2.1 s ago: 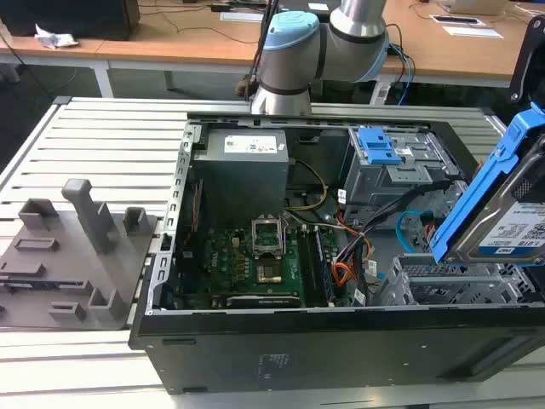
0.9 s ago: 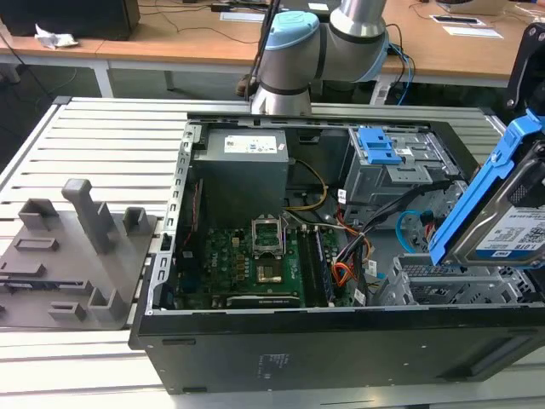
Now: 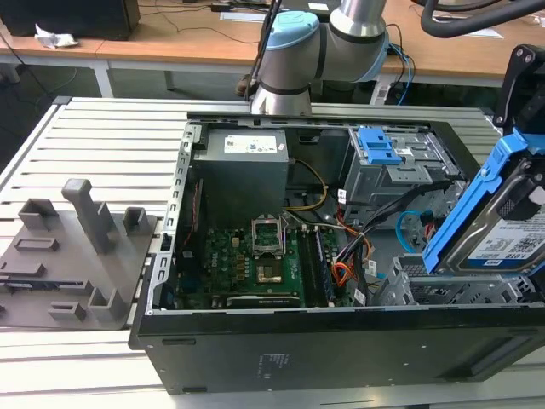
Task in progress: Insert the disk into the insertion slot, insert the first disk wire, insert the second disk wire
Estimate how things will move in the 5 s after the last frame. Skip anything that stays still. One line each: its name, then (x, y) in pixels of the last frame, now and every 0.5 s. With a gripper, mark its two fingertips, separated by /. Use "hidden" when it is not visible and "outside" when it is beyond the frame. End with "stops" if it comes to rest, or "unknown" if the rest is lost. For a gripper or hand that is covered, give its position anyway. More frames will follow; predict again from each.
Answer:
hard disk in blue caddy: (519, 210) (511, 203) (504, 196) (498, 192) (494, 199) (490, 207) (485, 215) (481, 219) (478, 222) (475, 225) (461, 247)
gripper: (493, 188)/(510, 212) (490, 189)/(507, 213) (480, 176)/(496, 198) (473, 171)/(488, 191) (468, 180)/(482, 201) (466, 188)/(480, 209) (462, 196)/(475, 217) (457, 199)/(470, 220) (453, 205)/(465, 226) (450, 211)/(462, 231) (449, 211)/(461, 232)

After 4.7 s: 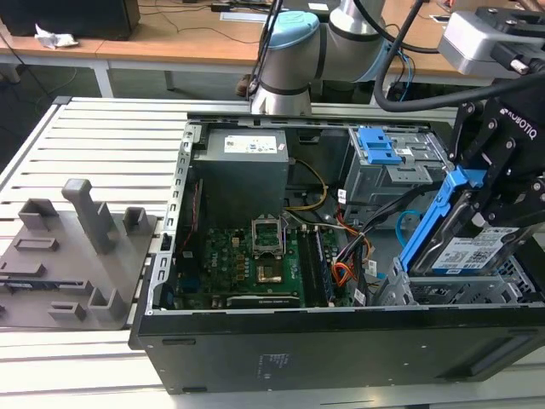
hard disk in blue caddy: (473, 226) (453, 261) (436, 290) stops
gripper: (450, 211)/(461, 232) (449, 211)/(462, 232) (451, 214)/(460, 230) (455, 221)/(455, 222) (455, 221)/(455, 222) (466, 222)/(466, 222) (460, 230)/(460, 231) (455, 237)/(455, 238) (450, 244)/(450, 245) (447, 248)/(448, 248) (447, 248)/(447, 248)

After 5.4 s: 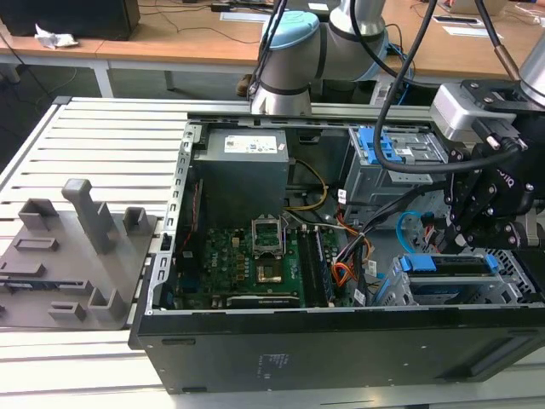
gripper: (447, 248)/(447, 248) (449, 248)/(449, 248) (470, 247)/(470, 248) (483, 244)/(483, 244) (484, 243)/(484, 243) (484, 243)/(484, 243) (480, 237)/(488, 250) (474, 227)/(485, 245) (465, 213)/(476, 231) (460, 204)/(470, 220) (458, 204)/(468, 221)

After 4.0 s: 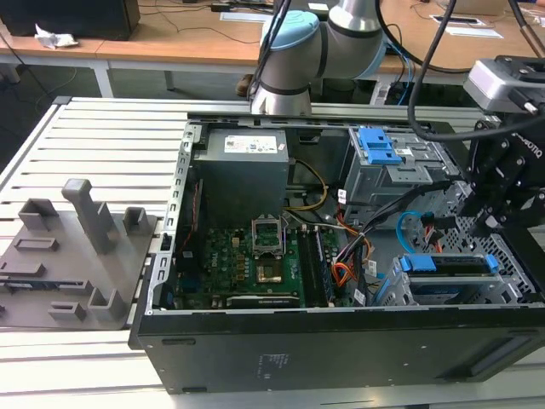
gripper: (465, 213)/(476, 231) (460, 204)/(470, 220) (458, 204)/(468, 221) (455, 206)/(465, 223) (452, 211)/(462, 227) (449, 214)/(458, 231) (441, 215)/(450, 231) (438, 217)/(447, 233) (439, 216)/(448, 232) stops

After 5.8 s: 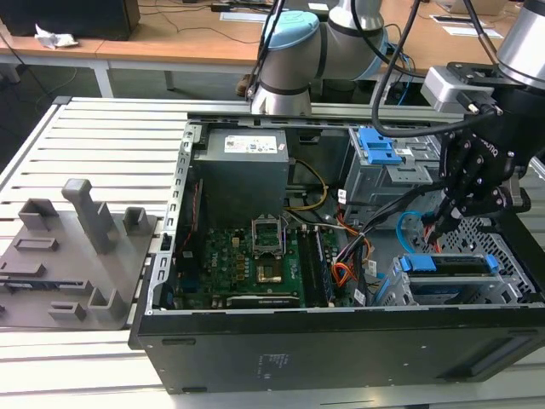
multicolored power wire with black connector: (433, 232) (438, 232) (441, 233) (443, 233) (444, 235) (445, 236) (446, 237) (447, 239) stops
gripper: (443, 221)/(445, 224) (450, 220)/(453, 224) (457, 222)/(459, 225) (458, 224)/(460, 228) (459, 227)/(462, 231) (461, 229)/(463, 233) (462, 231)/(464, 235) (463, 233)/(466, 237) (464, 235)/(467, 239) stops

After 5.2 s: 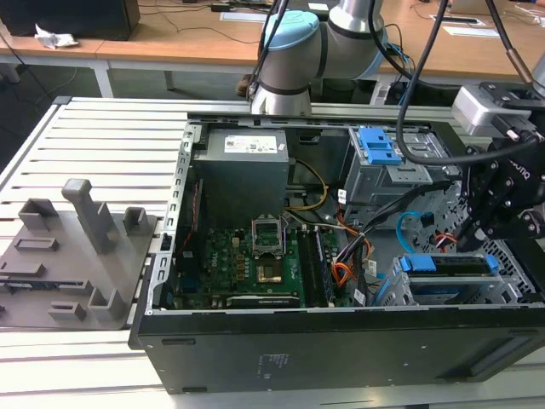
gripper: (465, 240)/(467, 244) (467, 244)/(469, 249) (468, 248)/(470, 253) (466, 247)/(469, 252) (465, 248)/(468, 253) (464, 250)/(467, 254) (466, 250)/(468, 255) (466, 252)/(469, 257) (465, 253)/(468, 258) (479, 231)/(486, 241) (481, 229)/(488, 239)

